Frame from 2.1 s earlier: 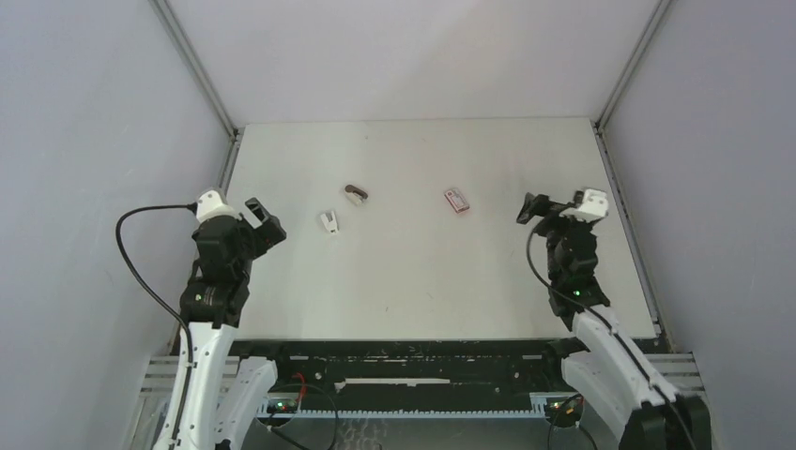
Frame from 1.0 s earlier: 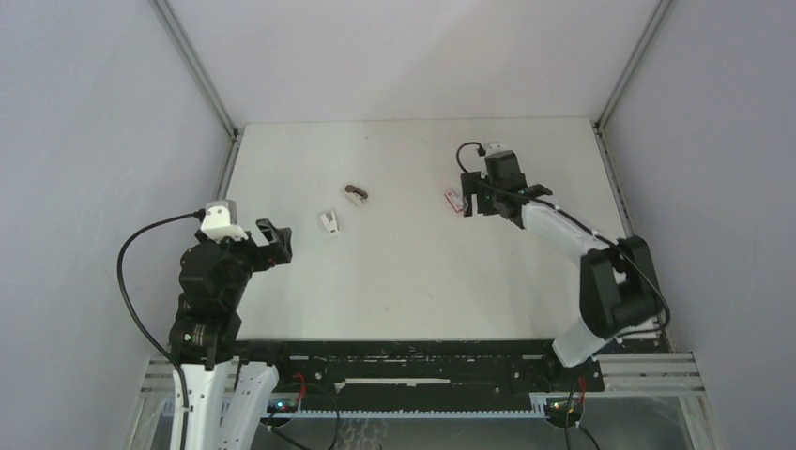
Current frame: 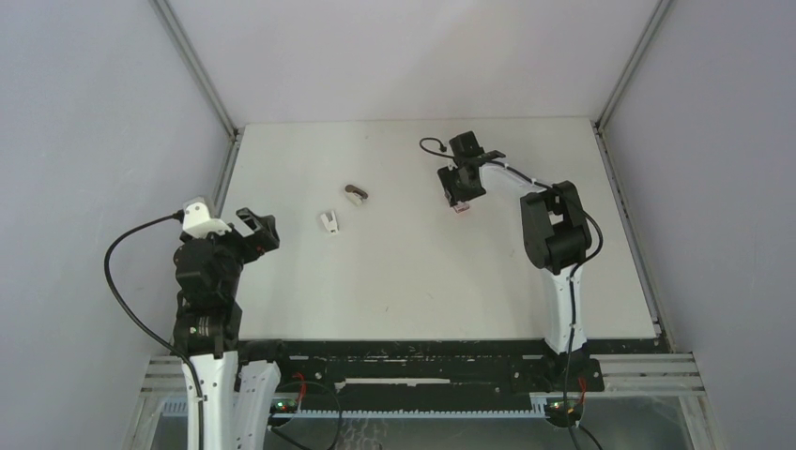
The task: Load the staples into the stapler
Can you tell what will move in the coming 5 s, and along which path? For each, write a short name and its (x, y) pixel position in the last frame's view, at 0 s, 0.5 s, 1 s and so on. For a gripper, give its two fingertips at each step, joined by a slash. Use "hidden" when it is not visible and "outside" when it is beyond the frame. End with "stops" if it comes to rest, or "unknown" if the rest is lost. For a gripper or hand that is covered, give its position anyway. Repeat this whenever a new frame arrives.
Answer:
red and white staple box: (456, 200) (456, 200) (456, 200) (445, 213) (412, 247) (412, 255) (415, 256) stops
robot's left gripper: (235, 230)/(270, 216) (236, 229)/(270, 216) (235, 230)/(270, 216) (241, 231)/(275, 218) (246, 231)/(280, 218) (252, 232)/(285, 219) (263, 230)/(295, 220) (348, 218)/(377, 231) (417, 222)/(435, 240) (420, 230)/(439, 244) (415, 240)/(433, 253)
robot's right gripper: (452, 204)/(467, 198) (454, 205)/(466, 201) (455, 206)/(465, 202) (442, 212)/(451, 207) (414, 253)/(422, 245) (415, 272)/(431, 257) (427, 259)/(446, 247) (444, 244)/(462, 241) (451, 236)/(467, 235) stops

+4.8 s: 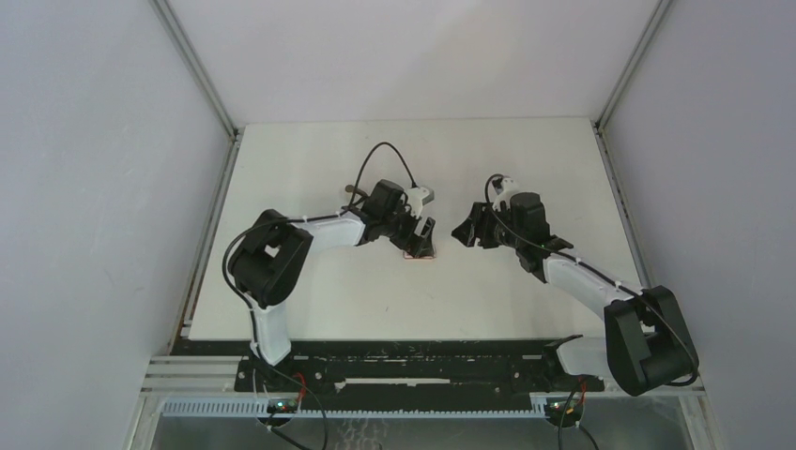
robot's left gripper: (415, 239)/(433, 253) (415, 249)/(432, 263) (416, 256)/(428, 269) (417, 260)/(426, 271) (418, 260)/(426, 271) (418, 260)/(426, 271) (418, 260)/(426, 271) (417, 259)/(427, 272) (422, 251)/(434, 266) stops
robot's right gripper: (452, 232)/(469, 231) (453, 233)/(469, 232) (455, 236)/(468, 236) (444, 243)/(452, 244) (441, 243)/(446, 244) (437, 247)/(442, 248) (436, 251)/(439, 252) (438, 253)/(438, 253) (438, 254)/(439, 254) (442, 251)/(442, 251) (444, 250)/(445, 250)

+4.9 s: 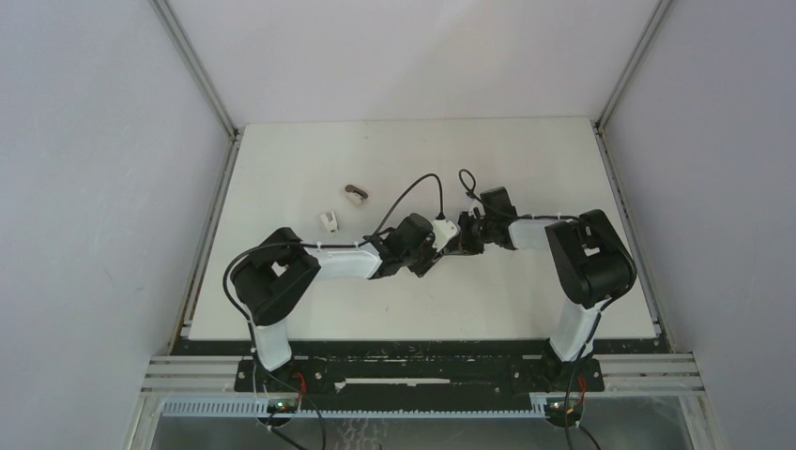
robot's left gripper: (424, 253)/(432, 263) (424, 253)/(432, 263) (423, 254)/(431, 264) (423, 254)/(430, 264) (422, 253)/(429, 263) (419, 253)/(427, 263) (409, 250)/(423, 267) (363, 213)/(397, 223) (317, 229)/(348, 219) (321, 226)/(343, 216) (324, 224)/(334, 220)
robot's right gripper: (444, 250)/(444, 251) (446, 249)/(446, 250) (449, 249)/(449, 249) (454, 247)/(454, 247) (459, 244)/(459, 244) (463, 243)/(464, 243) (467, 242)/(469, 243) (469, 234)/(488, 240) (474, 227)/(494, 232) stops

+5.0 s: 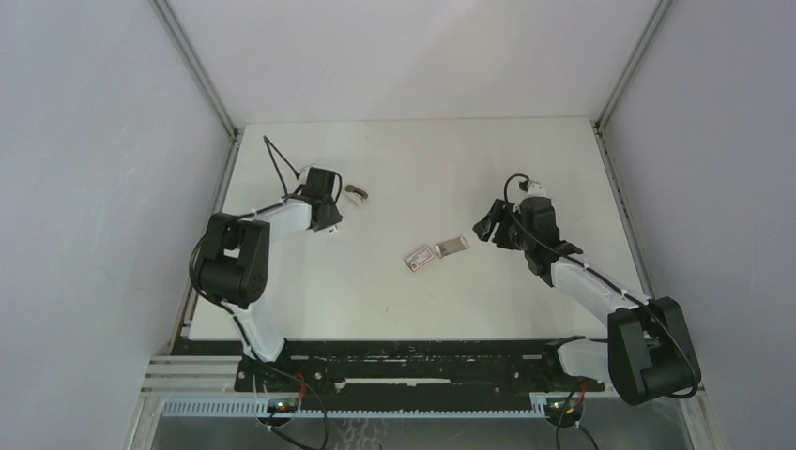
small white stapler: (330, 221) hidden (382, 245) (393, 259) (393, 262) (389, 263) (388, 264) (388, 264) (396, 264) (418, 267) (418, 266)
robot's left gripper: (325, 223)/(333, 220) (332, 222)/(340, 221) (379, 244)/(386, 249) (392, 259)/(399, 265) (394, 262)/(400, 269) (391, 262)/(398, 269) (389, 263)/(396, 269) (389, 262)/(395, 269) (365, 244)/(394, 267) (381, 239)/(408, 248) (397, 256)/(414, 260)
robot's right gripper: (474, 227)/(494, 232) (463, 228)/(482, 230) (432, 241)/(445, 236) (410, 260)/(419, 256) (400, 263)/(407, 261) (396, 263)/(401, 262) (394, 265)/(399, 263) (392, 268)/(397, 266) (405, 261)/(409, 257) (416, 273)/(420, 267) (411, 272)/(416, 265)

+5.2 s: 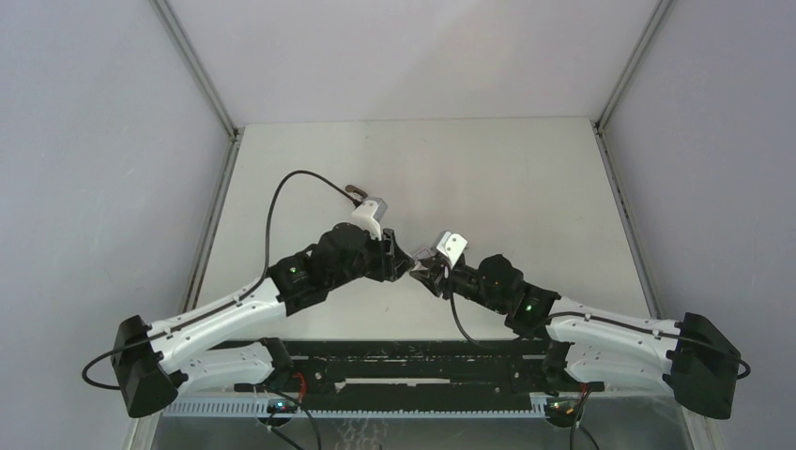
small white stapler: (418, 266) (413, 266) (408, 267) (398, 268) (372, 253) (356, 251) (351, 257) stops
robot's left gripper: (400, 257)/(412, 260) (402, 257)/(405, 258) (388, 251)/(391, 252) (377, 252)/(379, 252) (347, 242)/(350, 241) (332, 244)/(335, 243) (327, 249)/(335, 244) (309, 250)/(333, 238) (340, 200)/(357, 191) (352, 196)/(363, 189) (354, 192)/(363, 186)
robot's right gripper: (411, 271)/(416, 264) (411, 271)/(416, 264) (416, 277)/(420, 270) (414, 283)/(419, 277) (416, 295)/(435, 275) (434, 271)/(458, 252) (440, 273)/(463, 255) (442, 271)/(465, 253) (446, 269)/(471, 253) stops

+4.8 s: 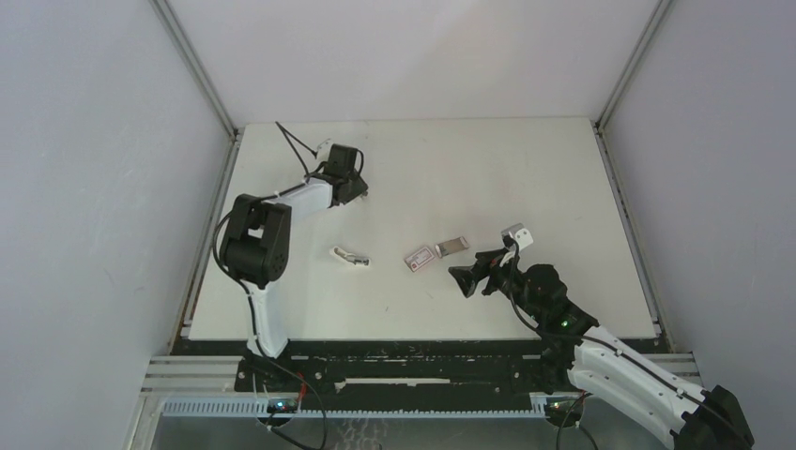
small brown-topped stapler: (356, 194) (356, 194) (356, 194) (356, 194) (356, 194) (356, 194) (353, 195) (363, 214) (379, 243) hidden hidden
robot's left gripper: (354, 193)/(362, 188) (351, 197)/(362, 189) (348, 197)/(357, 192) (352, 205)/(360, 200) (354, 201)/(363, 195) (355, 198)/(359, 195) (351, 205)/(355, 203) (368, 229)/(372, 228) (386, 262)/(390, 261) (387, 268)/(391, 268) (387, 271)/(391, 270)
robot's right gripper: (451, 267)/(475, 254) (450, 269)/(474, 256) (450, 270)/(473, 257) (450, 270)/(473, 257) (449, 270)/(473, 258) (449, 271)/(473, 258) (451, 269)/(476, 258) (430, 257)/(454, 246) (398, 280)/(418, 268) (397, 272)/(410, 264) (401, 267)/(403, 266)

